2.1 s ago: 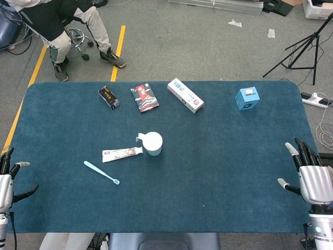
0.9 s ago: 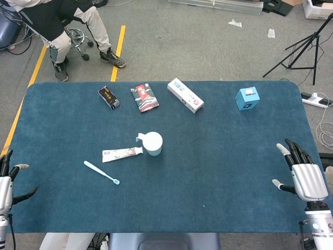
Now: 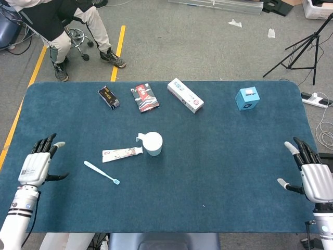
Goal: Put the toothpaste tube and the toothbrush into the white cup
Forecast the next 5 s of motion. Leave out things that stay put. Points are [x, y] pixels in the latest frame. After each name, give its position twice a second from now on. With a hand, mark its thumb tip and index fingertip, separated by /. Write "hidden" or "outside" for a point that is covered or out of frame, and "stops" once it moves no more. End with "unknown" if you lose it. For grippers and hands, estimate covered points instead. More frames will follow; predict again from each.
left robot hand: [69, 173]/[65, 143] [95, 164]/[94, 132] [108, 163]/[108, 134] [119, 162]/[119, 138] [127, 160]/[125, 141] [129, 159]/[127, 144] [129, 158]/[125, 147] stops

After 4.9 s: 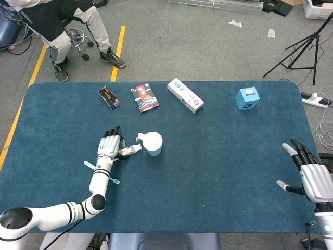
white toothpaste tube: [122, 153] [120, 153] [113, 149] [106, 145] [105, 139] [108, 135] [120, 132] [134, 131] [143, 133] [149, 136] [150, 137]
left robot hand: [129, 156]/[124, 147] [127, 156]/[122, 148] [118, 152]/[113, 144] [110, 148]/[106, 141] [109, 143]/[104, 135] [112, 136]/[107, 128] [125, 134]/[119, 124] [138, 133]/[132, 122] [147, 135]/[141, 124] [153, 138]/[146, 127] [154, 140]/[147, 128]
right robot hand: [277, 181]/[283, 144] [276, 181]/[282, 144] [275, 182]/[280, 145] stops

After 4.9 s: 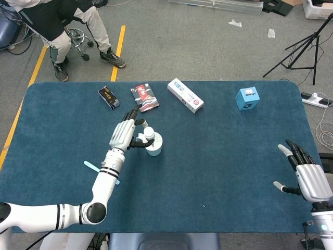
white toothpaste tube: [150, 137] [149, 137] [150, 140] [150, 142] [150, 144] [150, 144] [150, 144] [148, 142] stops
left robot hand: [154, 140]/[147, 128] [152, 140]/[146, 129] [154, 143]/[147, 132] [154, 145]/[148, 134] [154, 147]/[148, 135] [154, 147]/[148, 135] [154, 147]/[149, 135] [151, 144]/[149, 133] [150, 143]/[150, 132] [147, 142]/[148, 129] [143, 141]/[143, 124]

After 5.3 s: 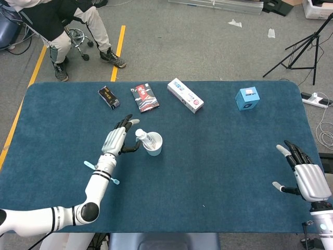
left robot hand: [140, 141]/[139, 121] [125, 152]/[119, 118] [100, 164]/[96, 127] [89, 172]/[93, 139] [85, 176]/[87, 143] [88, 176]/[91, 146] [87, 177]/[89, 154] [92, 177]/[94, 155] [96, 176]/[99, 149] [99, 176]/[102, 147] [102, 177]/[104, 147]
right robot hand: [272, 182]/[276, 145] [273, 183]/[277, 146] [275, 182]/[279, 145] [280, 180]/[287, 143] stops

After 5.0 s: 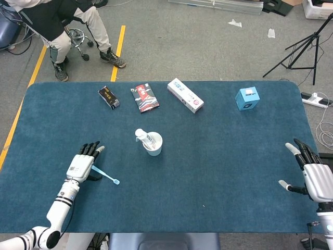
left robot hand: [102, 177]/[104, 147] [104, 176]/[105, 146] [105, 176]/[107, 146] [107, 174]/[107, 144] [107, 172]/[106, 144] [107, 173]/[105, 154] [107, 175]/[103, 164] [107, 174]/[104, 166] stops
right robot hand: [279, 181]/[286, 143] [278, 181]/[285, 143] [279, 181]/[286, 144] [282, 181]/[290, 143] stops

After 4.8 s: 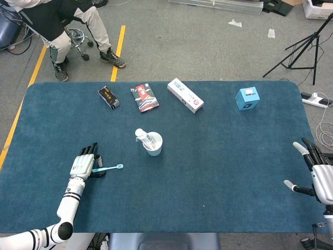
light blue toothbrush: [102, 169] [102, 169] [102, 169] [101, 169] [95, 167] [91, 159] [100, 149] [122, 141] [143, 138] [156, 135] [161, 134]
left robot hand: [106, 172]/[101, 166] [106, 172]/[101, 167] [106, 171]/[101, 167] [103, 171]/[99, 168] [98, 169]/[93, 166] [93, 161]/[89, 158] [103, 151]/[98, 148] [126, 143]/[120, 139] [146, 140]/[141, 136] [158, 137]/[154, 134] [164, 136]/[160, 133]

